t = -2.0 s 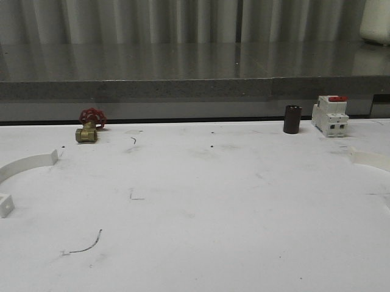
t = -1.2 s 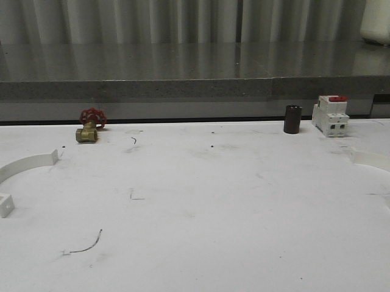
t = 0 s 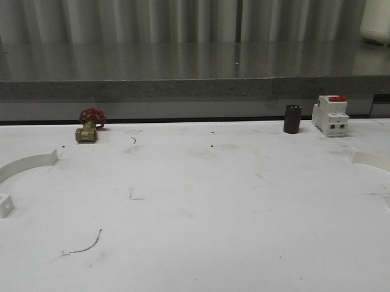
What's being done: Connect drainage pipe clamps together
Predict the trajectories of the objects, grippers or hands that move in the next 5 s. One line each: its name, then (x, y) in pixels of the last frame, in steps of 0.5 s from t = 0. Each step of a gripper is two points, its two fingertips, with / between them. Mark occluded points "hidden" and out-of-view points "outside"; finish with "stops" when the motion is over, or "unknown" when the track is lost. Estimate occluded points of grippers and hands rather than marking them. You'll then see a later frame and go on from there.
white half-ring pipe clamp: (12, 181) (12, 181) (12, 181) (12, 181) (12, 181) (68, 147) (158, 127) (224, 167) (227, 182) stops
robot's left gripper: outside outside outside outside outside/(7, 185) (7, 170)/(18, 171) (134, 118)/(145, 119) (201, 174)/(213, 174) (198, 182)/(214, 182) (196, 155)/(220, 155) (138, 27)/(161, 31)

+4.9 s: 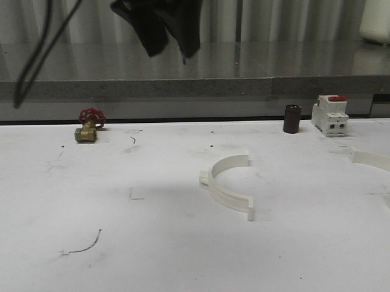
white half-ring pipe clamp: (389, 176) (389, 176) (389, 176) (389, 176) (389, 176) (389, 176) (389, 176) (389, 176) (385, 176) (353, 140) (299, 138)
robot's left gripper: (158, 46)/(181, 50) (23, 21)/(44, 26) outside outside stops
robot's right gripper: outside outside outside outside outside outside outside outside outside (368, 136)/(383, 135) (305, 129)/(322, 129)

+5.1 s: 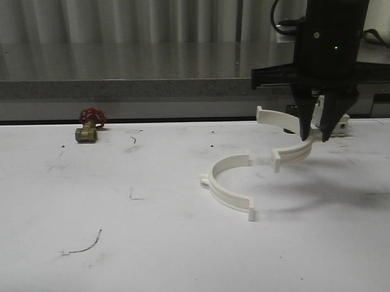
white half-ring pipe clamp: (291, 138) (285, 177) (279, 177) (278, 179) (276, 181) (275, 181) (274, 185) stops
robot's right gripper: (305, 134)/(322, 135) (301, 171)/(318, 170) (295, 172)/(311, 173) (292, 174)/(308, 175) (291, 178)/(307, 179) (289, 178)/(306, 179) (285, 177)/(305, 179) (311, 131)/(333, 131) outside outside outside

